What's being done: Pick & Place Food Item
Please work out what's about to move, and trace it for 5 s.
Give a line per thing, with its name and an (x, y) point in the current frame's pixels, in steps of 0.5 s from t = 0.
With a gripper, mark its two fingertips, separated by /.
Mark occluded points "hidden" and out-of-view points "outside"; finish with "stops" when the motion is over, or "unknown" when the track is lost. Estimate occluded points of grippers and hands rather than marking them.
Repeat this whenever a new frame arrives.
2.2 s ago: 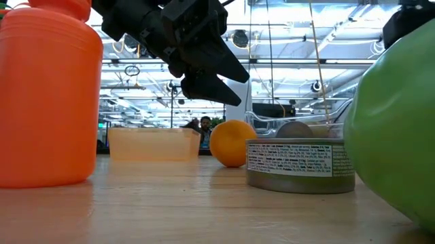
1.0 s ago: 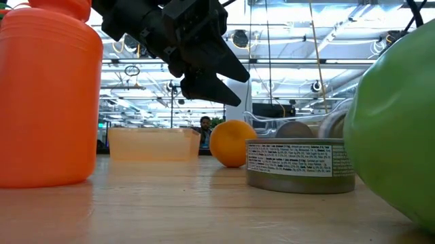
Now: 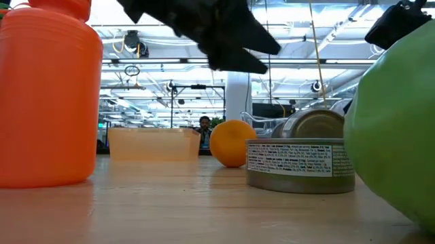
blue-label tuna can: (313, 135) (314, 135) (315, 136) (314, 136) (310, 137) (301, 82) (295, 63) (293, 93) (294, 115) (294, 136) (295, 148)
clear plastic bin: (305, 134) (303, 134) (301, 134) (298, 134) (294, 134) (293, 134) stops
grey metal can: (290, 140) (289, 140) (288, 140) (285, 140) (279, 140) (277, 140) stops
robot's left gripper: (270, 71)/(282, 51) (304, 114)/(323, 112) (301, 115)/(319, 113) (300, 116)/(319, 113) (299, 117)/(319, 113) (276, 75)/(279, 56) (246, 63)/(243, 39) (243, 78)/(242, 55) stops
robot's right gripper: (357, 102)/(343, 109) (356, 96)/(341, 105) (356, 95)/(340, 106) (336, 122)/(325, 128) (321, 135)/(317, 137) (316, 88)/(310, 97) (304, 60)/(305, 61) (305, 107)/(300, 96) (307, 111)/(298, 94) (295, 95)/(292, 80) outside

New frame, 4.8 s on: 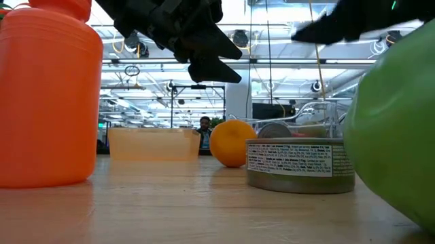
robot's left gripper: (241, 80)/(241, 56) (242, 79)/(242, 54) (242, 79)/(242, 54) (242, 79)/(242, 54) (242, 80)/(242, 56) (242, 80)/(242, 57) (241, 80)/(242, 57) (241, 80)/(244, 55) (242, 78)/(248, 48) (263, 32)/outside (263, 23)/outside
robot's right gripper: (294, 39)/(291, 43) outside outside outside outside (406, 139)/(395, 130) (414, 54)/(387, 78) outside outside (359, 35)/(351, 37) (299, 35)/(298, 35)

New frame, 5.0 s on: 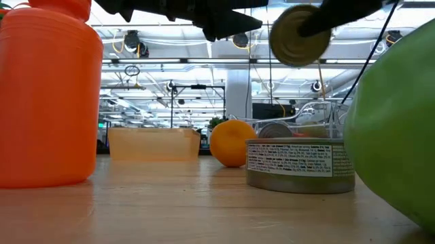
pink-and-blue tuna can: (300, 36) (289, 30) (279, 24) (270, 23) (266, 29) (270, 45) (285, 78) (287, 99) (283, 108) (287, 121) (289, 120)
robot's left gripper: (263, 23)/outside (281, 32)/(288, 14) (284, 26)/(286, 19) (279, 27)/(282, 22) (272, 39)/(276, 37) (272, 48)/(276, 49) (292, 80)/(296, 88) (290, 97)/(294, 110) (282, 101)/(287, 117) (283, 94)/(290, 116) (272, 61)/(285, 74)
robot's right gripper: (299, 35)/(298, 35) (279, 30)/(278, 31) (269, 11)/(269, 17) outside/(287, 15) (317, 14)/(316, 34) (322, 17)/(319, 39) stops

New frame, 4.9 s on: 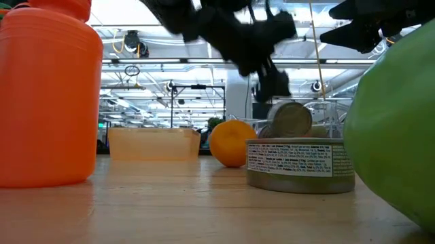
robot's left gripper: (279, 74)/(290, 93) (251, 24)/(243, 3) (223, 36)/(223, 19) (221, 42)/(221, 26) stops
robot's right gripper: (325, 15)/(319, 37) (304, 40)/(306, 49) (296, 102)/(295, 104) (287, 109)/(286, 110) (292, 113)/(289, 106) (292, 115)/(286, 102) (292, 107)/(286, 99) (288, 91)/(284, 90) (300, 93)/(293, 102) (299, 90)/(294, 98) (293, 106)/(291, 109)

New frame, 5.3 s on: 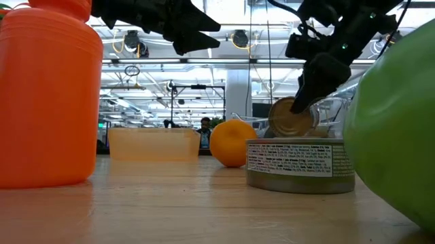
pink-and-blue tuna can: (294, 117) (291, 111) (286, 119) (284, 118) stops
green-label pull-tab can: (300, 165) (300, 165) (300, 165) (300, 165) (300, 165) (300, 165) (300, 165) (302, 166) (300, 165) (267, 156) (231, 137)
clear plastic bin: (294, 134) (292, 133) (285, 133) stops
robot's left gripper: (221, 44)/(221, 28) (220, 44)/(220, 28) (220, 45)/(220, 28) (220, 44)/(221, 28) (221, 41)/(220, 19) (247, 83)/(251, 48) (245, 135)/(267, 126) (235, 142)/(256, 134) (239, 157)/(262, 151) (211, 161)/(229, 159) (200, 168)/(208, 169)
robot's right gripper: (290, 111)/(290, 112) (292, 101)/(287, 93) (295, 109)/(282, 87) (291, 105)/(280, 88) (288, 33)/(278, 45) (304, 2)/(290, 31) outside/(287, 25) outside/(288, 27) stops

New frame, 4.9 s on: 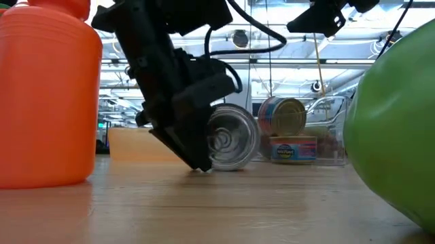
pink-and-blue tuna can: (282, 117) (282, 117) (281, 118) (280, 118) (280, 118) (281, 119) (288, 119) (294, 119) (298, 119) stops
green-label pull-tab can: (227, 137) (246, 137) (256, 138) (255, 136) (270, 120) (313, 85) (324, 105) (335, 125) (342, 138) stops
orange: hidden (216, 143) (212, 143) (227, 143) (238, 143) stops
clear plastic bin: (285, 133) (285, 133) (285, 133) (285, 133) (285, 133) (285, 133) (291, 133) (297, 132) stops
robot's left gripper: (199, 168)/(208, 170) (207, 155)/(214, 156) (214, 81)/(220, 77) (222, 64)/(227, 58) (226, 54)/(230, 48) (223, 67)/(227, 64) (223, 74)/(227, 72) (223, 75)/(227, 72) (221, 88)/(226, 86) (222, 127)/(238, 129) (235, 127)/(255, 123)
robot's right gripper: outside/(288, 27) (281, 46)/(266, 62) (261, 104)/(253, 109) (265, 123)/(261, 123) (263, 75)/(257, 80) (317, 71)/(318, 73) (345, 102)/(344, 107) (348, 116)/(343, 121) (324, 59)/(317, 72) outside outside/(303, 4)

